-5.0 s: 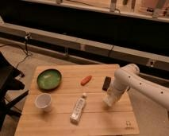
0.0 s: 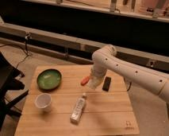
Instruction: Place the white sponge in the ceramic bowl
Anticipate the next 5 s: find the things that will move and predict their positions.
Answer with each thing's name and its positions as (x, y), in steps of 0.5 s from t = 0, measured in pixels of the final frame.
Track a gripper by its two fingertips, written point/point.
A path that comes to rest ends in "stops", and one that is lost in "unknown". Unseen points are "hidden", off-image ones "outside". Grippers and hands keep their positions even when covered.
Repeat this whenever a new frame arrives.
white sponge: (93, 83) (92, 82) (90, 81) (89, 80) (87, 79) (86, 77) (84, 76) (83, 75) (82, 73) (80, 72) (79, 72)
robot's right gripper: (95, 82)/(94, 81) (92, 80)/(92, 80) (91, 79)/(90, 79) (89, 78)/(88, 77) (88, 77)/(87, 76) (87, 76)/(86, 75) (86, 75)/(85, 74) (84, 74)/(84, 73) (84, 73)/(83, 72) (82, 72)/(81, 71) (80, 71)/(78, 70)

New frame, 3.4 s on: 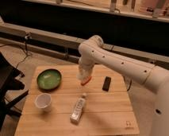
white sponge: (83, 75) (82, 73) (81, 72) (79, 72) (73, 71) (65, 71) (59, 71) (57, 71) (54, 71) (50, 71) (50, 71)
robot's right gripper: (85, 74)/(84, 73) (84, 73)/(83, 72) (82, 72)/(81, 71) (81, 71)/(80, 71) (70, 70)/(69, 70) (65, 70)/(64, 69) (59, 70)/(57, 70) (52, 70)/(51, 70) (50, 70)/(49, 70) (50, 70)/(49, 69) (53, 70)/(48, 69)

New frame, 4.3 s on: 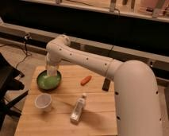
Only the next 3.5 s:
white sponge: (52, 71) (50, 71) (50, 71) (50, 71) (49, 71) (49, 71) (49, 74) (49, 78)
robot's right gripper: (52, 69)/(51, 69) (50, 69)/(48, 69) (52, 70)/(47, 69) (53, 70)/(47, 69) (55, 70)/(45, 69) (55, 70)/(45, 69) (56, 70)/(45, 69) (58, 70)/(43, 69)

